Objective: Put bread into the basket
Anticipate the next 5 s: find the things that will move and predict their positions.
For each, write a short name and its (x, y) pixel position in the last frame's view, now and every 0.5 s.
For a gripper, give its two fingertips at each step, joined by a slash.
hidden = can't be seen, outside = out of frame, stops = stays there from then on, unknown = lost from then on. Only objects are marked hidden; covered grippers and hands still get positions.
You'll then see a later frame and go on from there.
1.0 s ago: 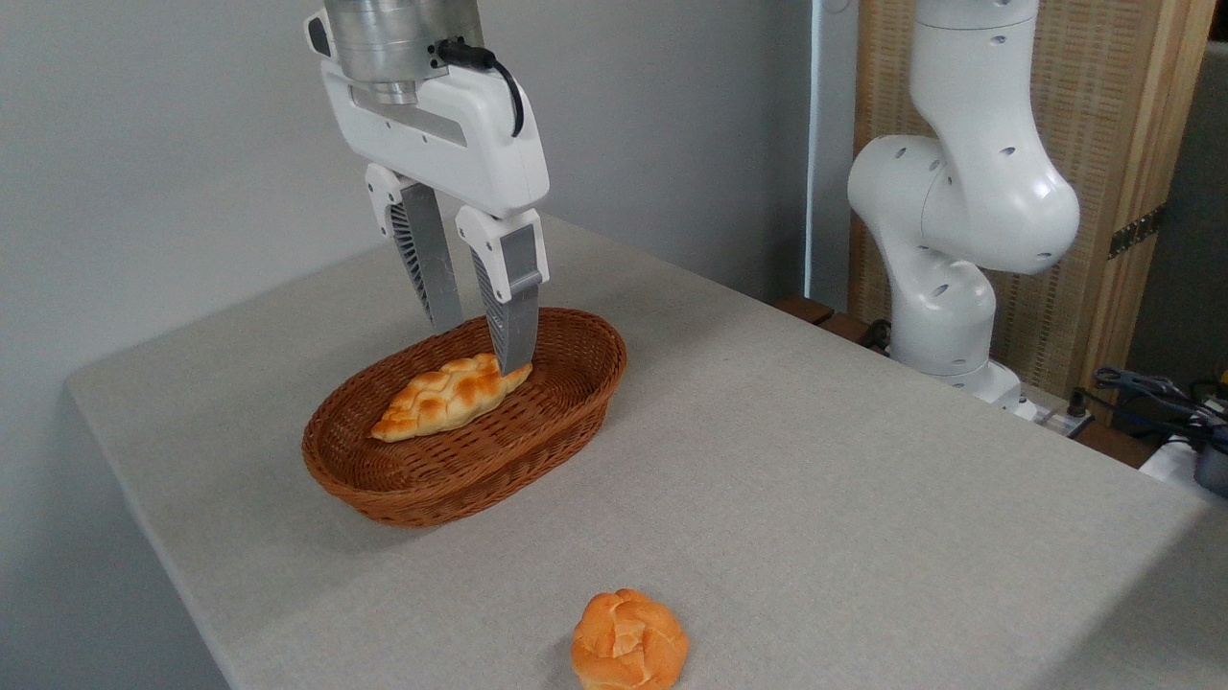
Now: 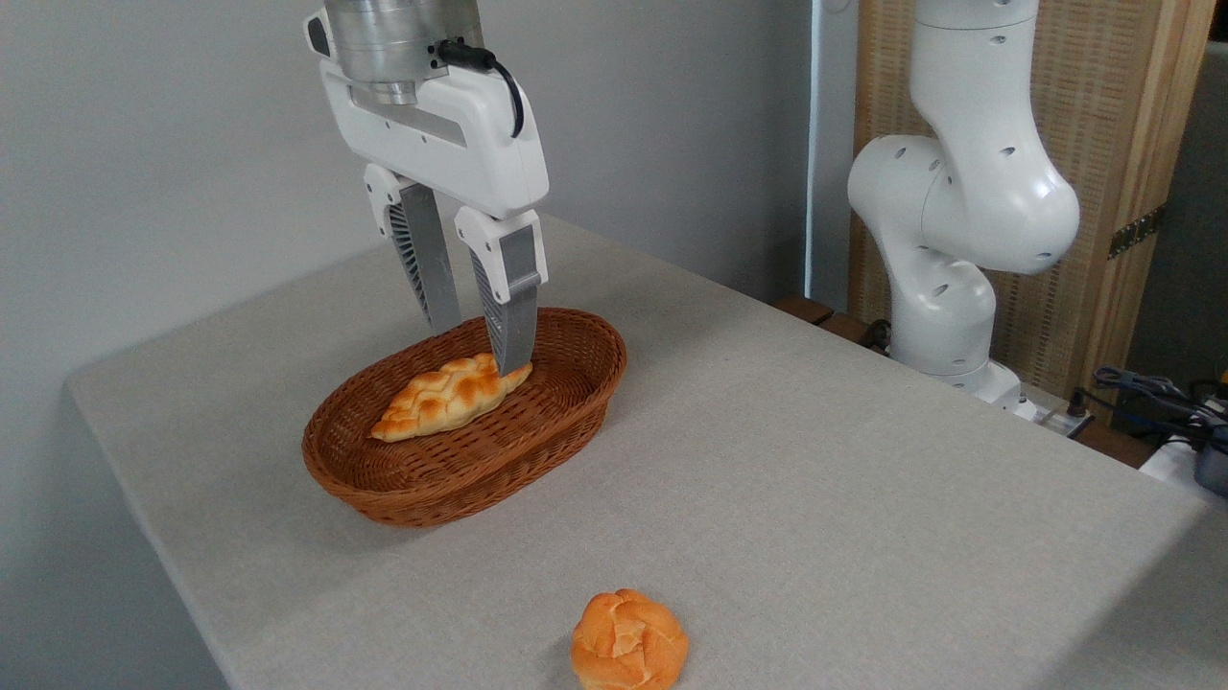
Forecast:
round orange bread roll: (629, 644) (629, 644) (629, 644) (628, 644) (623, 642) (618, 641) (600, 623) (531, 536) (462, 449) (422, 402) (428, 417)
robot gripper: (445, 330)/(512, 372) (464, 427)/(535, 480) (559, 528)/(629, 587) (584, 594)/(647, 657) (586, 602)/(641, 652) (589, 610)/(634, 648) (578, 600)/(615, 627) (513, 517)/(545, 541) (448, 433)/(476, 456) (408, 374)/(442, 400) (408, 351)/(462, 389)

